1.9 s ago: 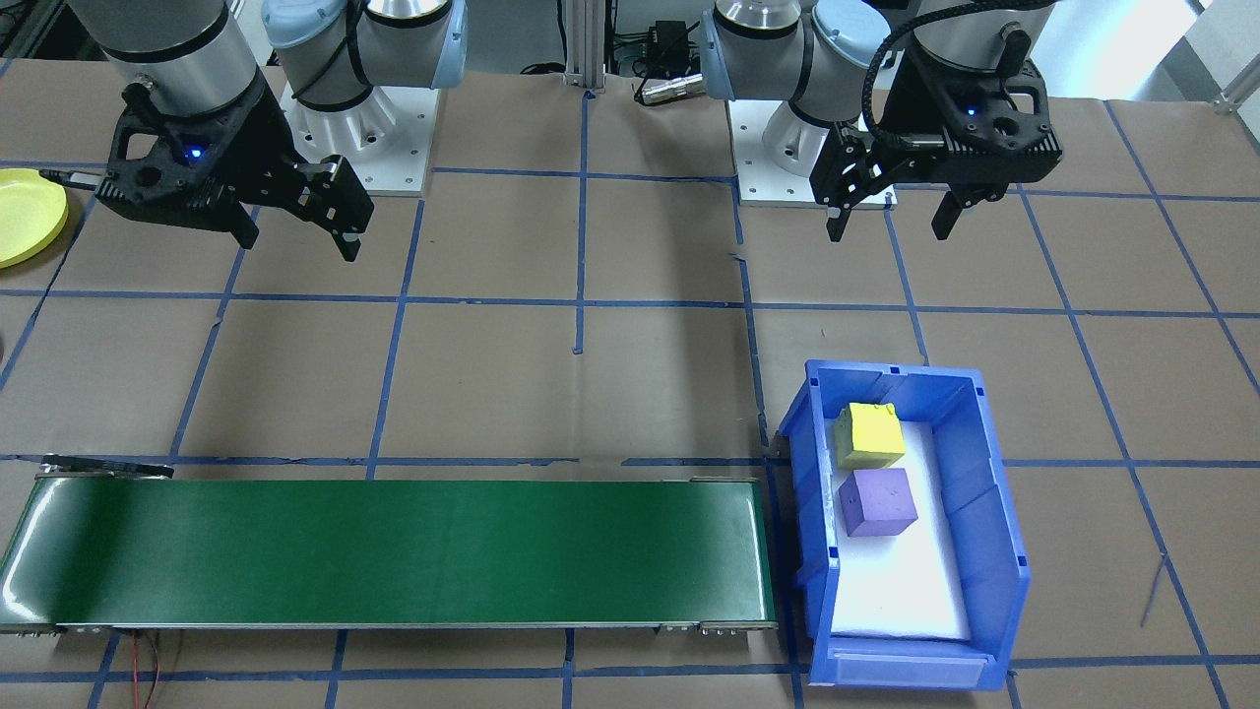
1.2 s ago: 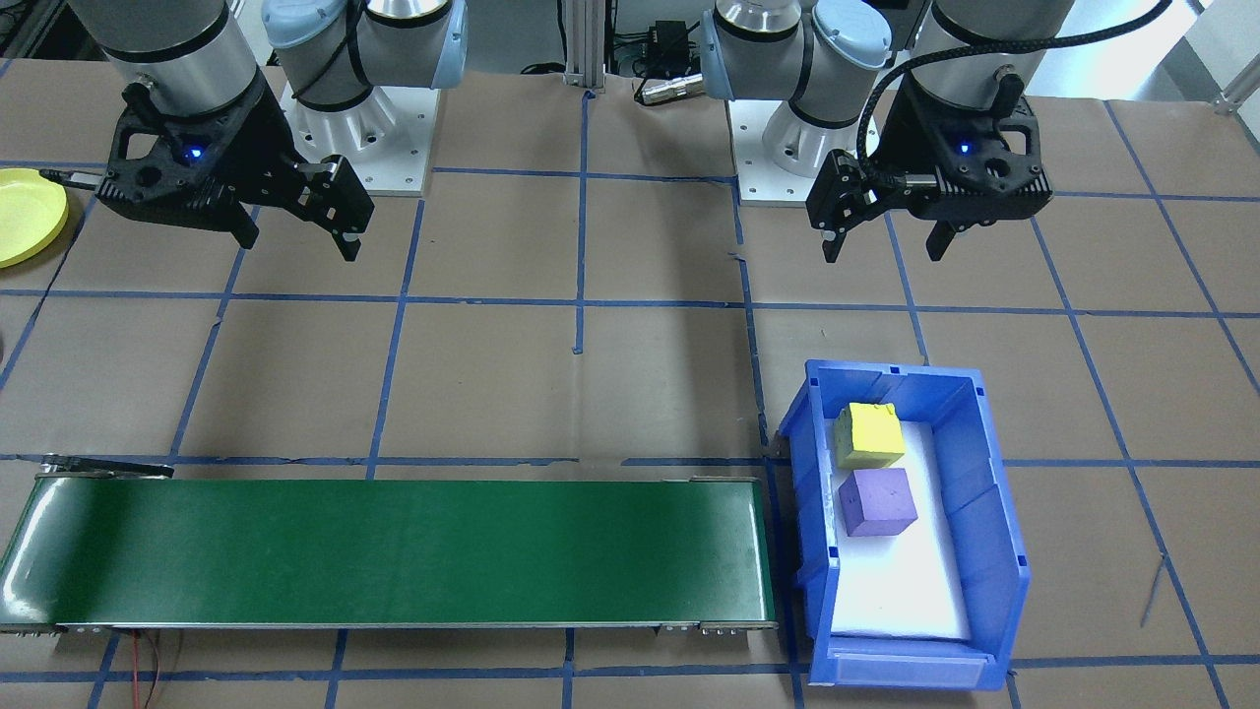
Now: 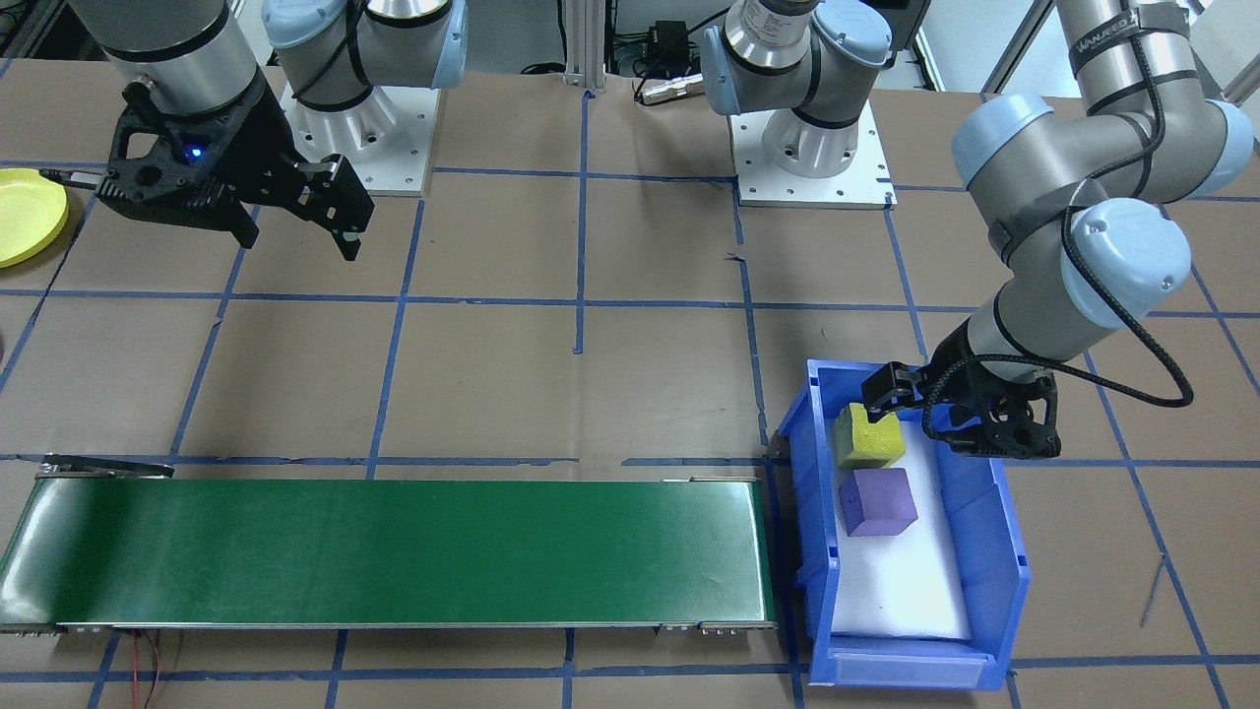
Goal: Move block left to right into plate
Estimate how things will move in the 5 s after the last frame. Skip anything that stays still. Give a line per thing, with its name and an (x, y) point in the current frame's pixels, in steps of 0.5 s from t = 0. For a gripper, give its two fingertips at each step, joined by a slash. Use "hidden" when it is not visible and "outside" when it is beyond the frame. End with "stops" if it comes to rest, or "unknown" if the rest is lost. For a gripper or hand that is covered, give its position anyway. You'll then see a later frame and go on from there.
yellow block: (868, 435) (868, 435) (868, 435) (868, 435) (846, 439) (822, 443) (783, 462) (727, 497) (678, 524) (649, 525) (621, 526)
right gripper: (870, 416)/(945, 433) (866, 424)/(935, 446) (854, 426)/(920, 451) (837, 424)/(902, 451) (815, 421)/(877, 444) (792, 419)/(852, 437) (754, 436)/(813, 450) (699, 475)/(758, 486) (679, 501)/(741, 511) (762, 491)/(835, 505) (843, 481)/(926, 501)

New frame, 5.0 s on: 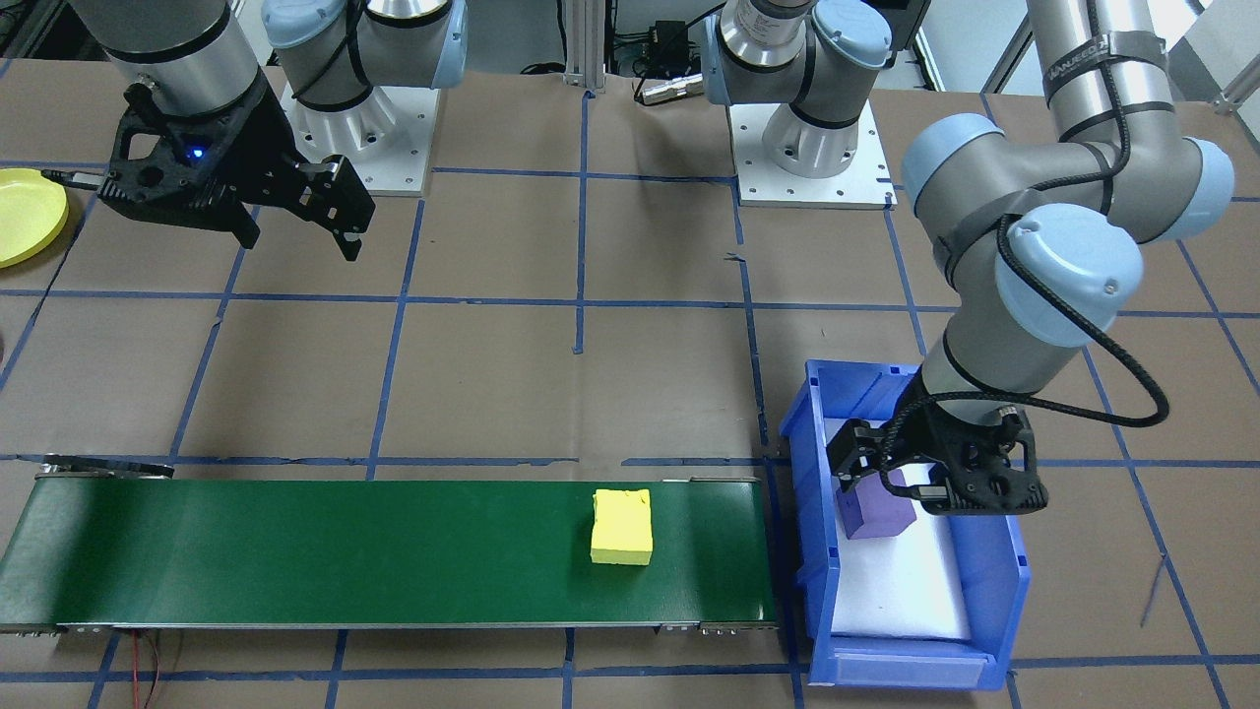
yellow block: (622, 526) (591, 526) (559, 526) (526, 527) (494, 528) (463, 528) (432, 528) (401, 528) (368, 527) (336, 526) (304, 526)
purple block: (876, 502) (876, 502) (878, 503) (881, 503) (887, 501) (913, 479) (845, 481) (751, 491) (722, 498) (693, 505) (664, 512)
left gripper: (248, 246)/(350, 258) (248, 246)/(350, 258) (248, 246)/(350, 258) (248, 246)/(350, 258) (248, 246)/(350, 258) (248, 246)/(350, 258) (248, 246)/(350, 258) (247, 246)/(349, 258) (229, 249)/(331, 263) (212, 252)/(314, 267) (193, 257)/(295, 275)
right gripper: (843, 481)/(925, 500) (858, 483)/(937, 507) (863, 488)/(937, 513) (862, 493)/(931, 518) (863, 494)/(929, 517) (888, 465)/(956, 482) (817, 463)/(881, 477) (722, 470)/(781, 482) (711, 464)/(777, 473) (700, 457)/(773, 465) (692, 448)/(773, 454)

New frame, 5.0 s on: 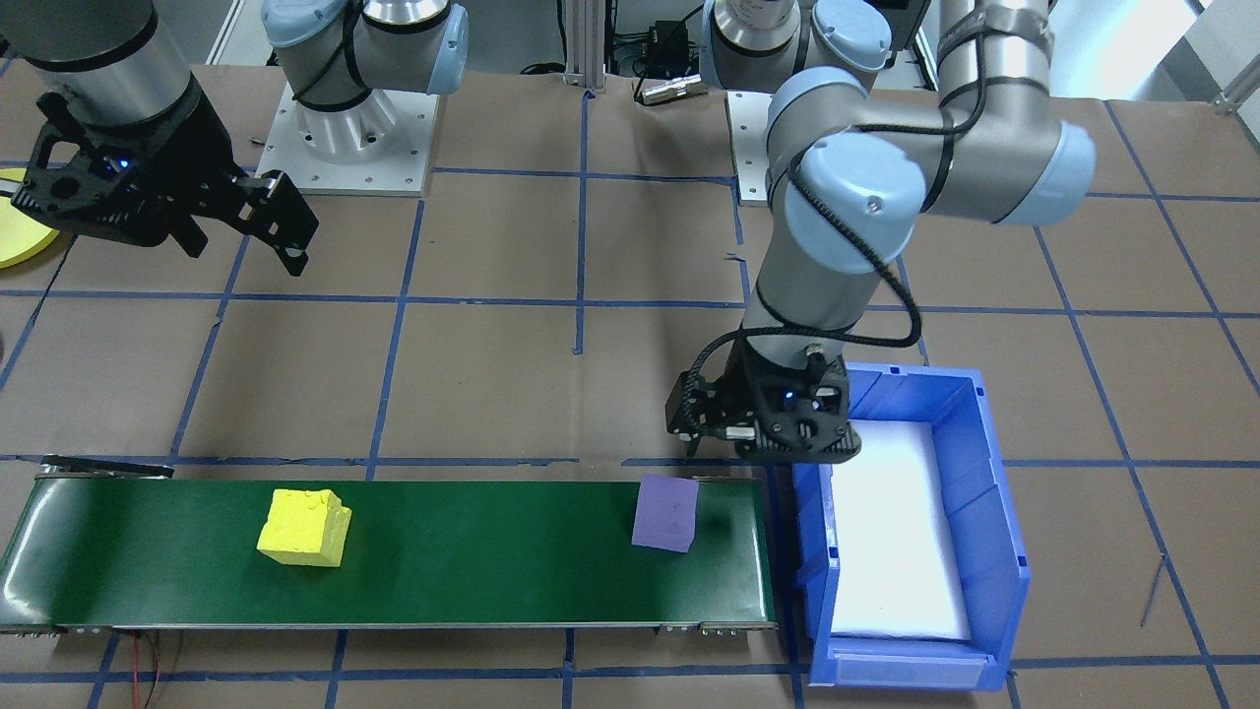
yellow block: (305, 526) (275, 526) (244, 526) (216, 526) (195, 525) (175, 524) (105, 498) (18, 463) hidden hidden hidden
purple block: (665, 512) (636, 512) (607, 512) (578, 512) (547, 513) (516, 514) (484, 514) (453, 514) (422, 514) (391, 514) (359, 514)
left gripper: (195, 254)/(297, 272) (152, 331)/(251, 342) (109, 408)/(205, 413) (86, 470)/(173, 473) (125, 481)/(187, 498) (163, 493)/(201, 523) outside outside outside outside outside
right gripper: (689, 451)/(770, 457) (751, 380)/(840, 384) (813, 309)/(909, 312) (860, 254)/(963, 256) (859, 253)/(965, 255) (859, 252)/(966, 254) (852, 250)/(959, 253) (844, 247)/(949, 251) (842, 244)/(945, 247) stops

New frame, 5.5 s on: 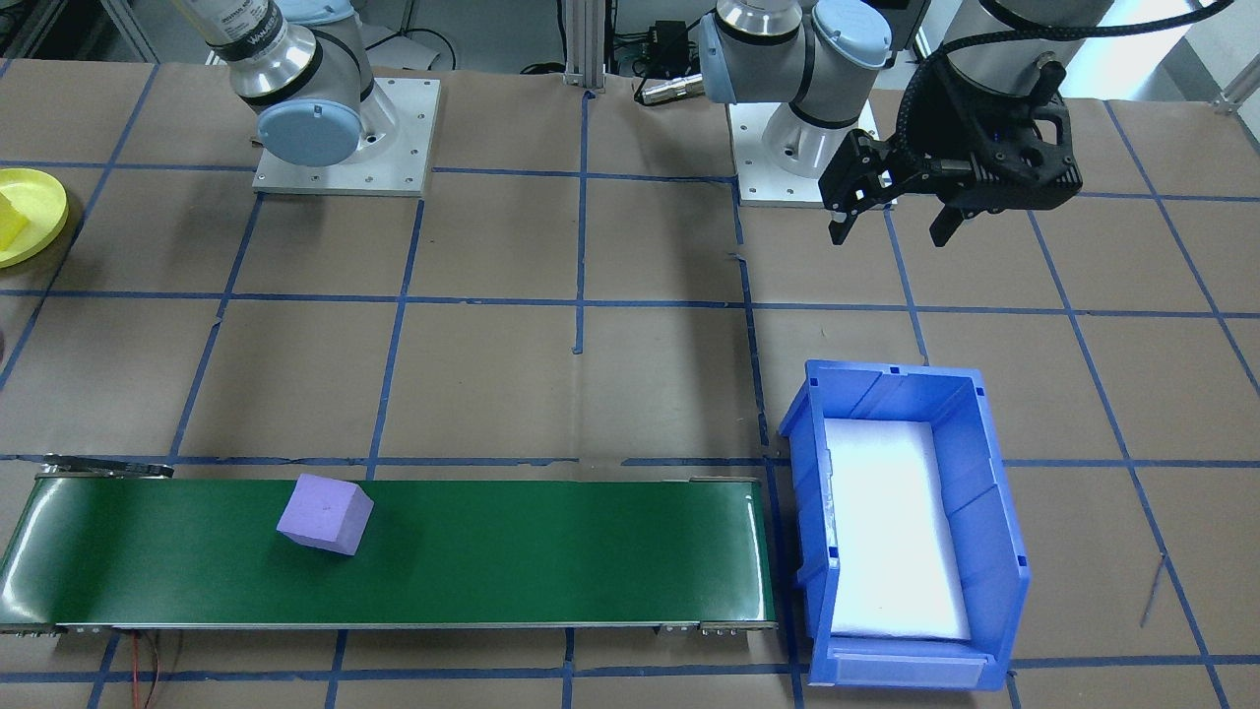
purple block: (325, 514) (292, 514) (260, 514) (228, 514) (197, 515) (166, 516) (140, 515) (111, 505) (4, 425) hidden hidden
left gripper: outside outside outside (47, 402)/(69, 420) (88, 436)/(112, 459) (131, 472)/(157, 500) (144, 489)/(171, 521) (126, 486)/(152, 520) outside outside outside

